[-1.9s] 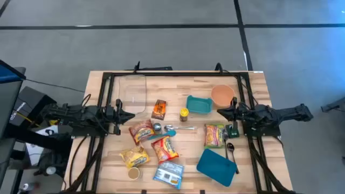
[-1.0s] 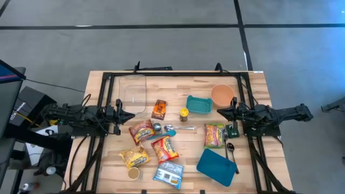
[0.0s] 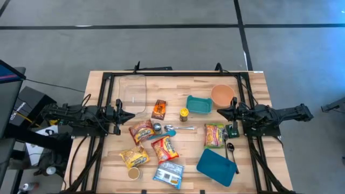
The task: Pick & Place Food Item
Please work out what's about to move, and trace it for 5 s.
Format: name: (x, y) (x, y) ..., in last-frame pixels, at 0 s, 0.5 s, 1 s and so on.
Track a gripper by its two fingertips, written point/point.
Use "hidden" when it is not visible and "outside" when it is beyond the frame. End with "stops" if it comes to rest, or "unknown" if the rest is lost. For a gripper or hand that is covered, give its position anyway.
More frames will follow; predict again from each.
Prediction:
robot's left gripper: (135, 115)/(135, 116) (135, 115)/(135, 116) (135, 115)/(135, 116) (135, 115)/(135, 116) (135, 115)/(135, 116) (135, 115)/(135, 116) (135, 115)/(135, 116) (133, 112)/(133, 112) (124, 105)/(124, 106) stops
robot's right gripper: (217, 111)/(217, 110) (217, 111)/(217, 110) (217, 111)/(217, 110) (217, 111)/(217, 110) (217, 111)/(217, 110) (217, 111)/(217, 110) (217, 111)/(217, 110) (218, 109)/(218, 109) (227, 101)/(227, 101) (232, 87)/(232, 87) (222, 92)/(222, 92)

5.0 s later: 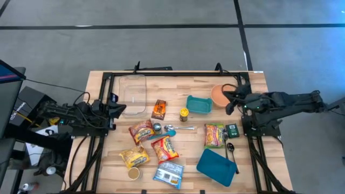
robot's right gripper: (222, 92)/(222, 92) (207, 103)/(207, 103) (197, 111)/(197, 111) (196, 113)/(196, 112) (190, 115)/(192, 107) (188, 115)/(190, 105) (185, 118)/(187, 109) (183, 118)/(185, 109) stops

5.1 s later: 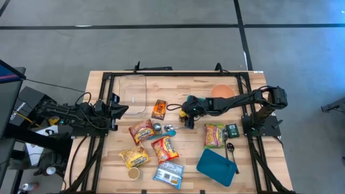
yellow-lidded spice jar: (183, 115) (183, 115) (185, 115) (191, 117) (202, 127) (211, 142) (219, 151) (221, 160) (224, 162) (226, 164) (227, 164)
robot's right gripper: (181, 118)/(183, 110) (181, 117)/(183, 110) (181, 116)/(183, 110) (189, 119)/(190, 111) (201, 131)/(201, 123) (211, 146)/(212, 137) (218, 155)/(220, 147) (219, 163)/(223, 156) (223, 165)/(227, 159) stops

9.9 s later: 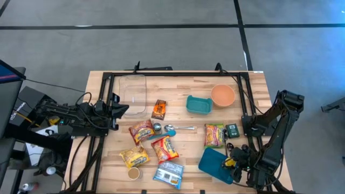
robot's left gripper: (130, 106)/(130, 106) (130, 106)/(130, 106) (130, 106)/(130, 106) (130, 106)/(130, 106) (130, 106)/(130, 106) (130, 108)/(129, 108) (134, 110)/(134, 111) (143, 119)/(143, 119) (155, 122)/(155, 122) (155, 119)/(155, 120) (152, 124)/(152, 124)
robot's right gripper: (226, 167)/(231, 158) (226, 169)/(232, 157) (227, 167)/(232, 154) (225, 155)/(231, 142) (214, 142)/(221, 129) (200, 134)/(208, 120) (199, 120)/(206, 112) (203, 116)/(207, 111) (205, 110)/(208, 107) (210, 108)/(212, 106) (210, 110)/(211, 110)

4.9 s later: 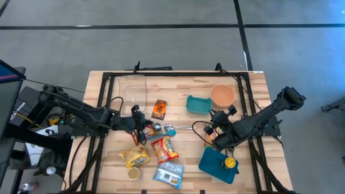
robot's left gripper: (153, 122)/(153, 122) (149, 130)/(149, 130) (152, 130)/(152, 130) (152, 127)/(152, 127) (154, 127)/(154, 127) (152, 133)/(152, 133) (152, 131)/(152, 131) (152, 125)/(153, 132) (156, 126)/(157, 136) (160, 128)/(161, 138) (161, 127)/(162, 137)

